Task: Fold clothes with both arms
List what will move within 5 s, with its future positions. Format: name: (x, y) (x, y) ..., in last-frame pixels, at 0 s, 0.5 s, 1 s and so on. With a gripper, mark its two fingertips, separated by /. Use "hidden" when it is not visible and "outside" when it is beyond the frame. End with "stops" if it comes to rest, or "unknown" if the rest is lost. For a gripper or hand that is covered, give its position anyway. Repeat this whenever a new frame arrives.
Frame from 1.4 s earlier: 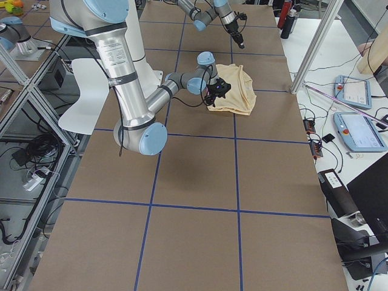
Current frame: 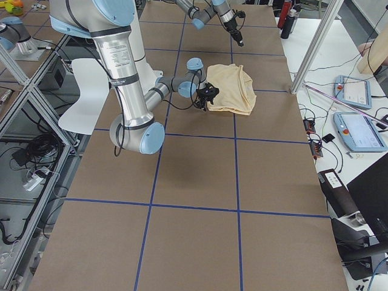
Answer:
pale yellow shirt: (231, 89) (231, 89) (231, 89) (225, 91) (210, 95) (196, 98) stops
robot's left gripper: (240, 46)/(242, 46) (240, 46)/(242, 46) (240, 46)/(242, 47) (239, 46)/(241, 46) (234, 44)/(235, 45) (222, 50)/(225, 50) (205, 63)/(206, 65) (199, 69)/(201, 72) (201, 69)/(203, 72) (204, 69)/(204, 72) (207, 68)/(204, 71)
robot's right gripper: (212, 105)/(205, 110) (214, 104)/(208, 109) (212, 105)/(212, 105) (201, 99)/(200, 99) (170, 93)/(170, 93) (163, 87)/(157, 90) (189, 78)/(177, 86) (207, 81)/(195, 90) (209, 82)/(196, 91) stops

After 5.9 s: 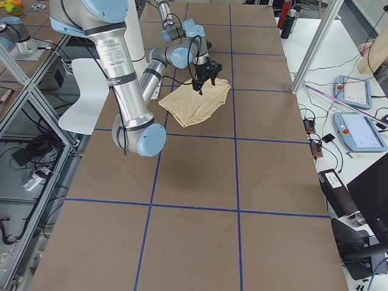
pale yellow shirt: (196, 98) (196, 98) (196, 98) (204, 94) (215, 88) (222, 84) stops
robot's left gripper: (207, 71)/(203, 74) (205, 72)/(202, 75) (203, 73)/(203, 73) (214, 68)/(214, 68) (239, 67)/(239, 67) (255, 68)/(255, 69) (254, 56)/(249, 62) (239, 47)/(235, 51) (230, 42)/(229, 44) stops
robot's right gripper: (213, 86)/(201, 95) (214, 86)/(202, 95) (215, 86)/(203, 95) (217, 86)/(205, 95) (219, 85)/(207, 94) (220, 86)/(208, 95) (221, 83)/(209, 92) (217, 80)/(204, 87) (207, 80)/(196, 87) (202, 83)/(191, 90) (199, 86)/(189, 92)

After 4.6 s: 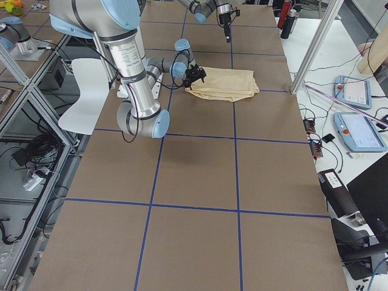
robot's left gripper: (229, 42)/(229, 43) (229, 42)/(228, 43) (229, 41)/(228, 43) (228, 41)/(228, 43) (225, 42)/(227, 42) (206, 51)/(210, 50) (190, 63)/(196, 63) (188, 70)/(193, 70) stops
robot's right gripper: (201, 84)/(190, 91) (198, 86)/(189, 92) (197, 87)/(189, 92) (194, 90)/(193, 90) (193, 90)/(192, 90) (190, 91)/(190, 91) stops

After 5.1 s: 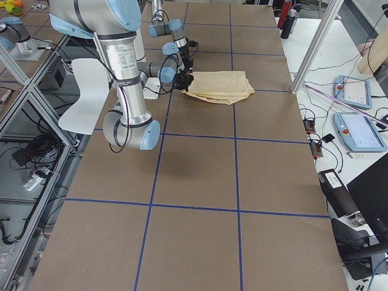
pale yellow shirt: (218, 87) (215, 86) (212, 86) (213, 86) (215, 87) (217, 87) (219, 87) (222, 86) (224, 85) stops
robot's left gripper: (189, 73)/(191, 73) (188, 73)/(188, 73) (183, 69)/(183, 69) (181, 59)/(181, 59) (200, 54)/(201, 54) (217, 60)/(217, 60) (226, 64)/(226, 64) (230, 66)/(230, 66) (234, 68)/(234, 68) (239, 62)/(243, 62) (239, 53)/(247, 53)
robot's right gripper: (187, 91)/(187, 92) (187, 92)/(187, 92) (184, 89)/(184, 90) (180, 82)/(180, 82) (201, 83)/(201, 83) (219, 84)/(219, 84) (230, 88)/(230, 88) (235, 90)/(235, 90) (238, 92)/(236, 93) (250, 90)/(238, 94) (258, 97)/(245, 104)

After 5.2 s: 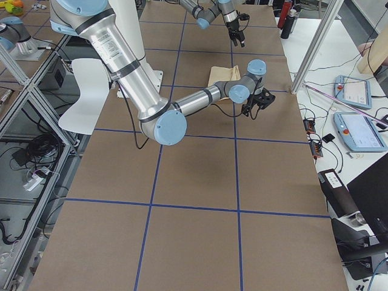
robot's left gripper: (237, 48)/(244, 48) (230, 24)/(230, 28) (228, 2)/(224, 8) outside/(221, 1) outside/(221, 1) outside/(221, 0) outside stops
robot's right gripper: (258, 105)/(247, 114) (258, 131)/(251, 145) (250, 166)/(249, 185) (236, 175)/(238, 196) (229, 174)/(230, 195) (228, 173)/(228, 193) (228, 173)/(228, 193) (227, 171)/(228, 192) (226, 168)/(226, 189) stops

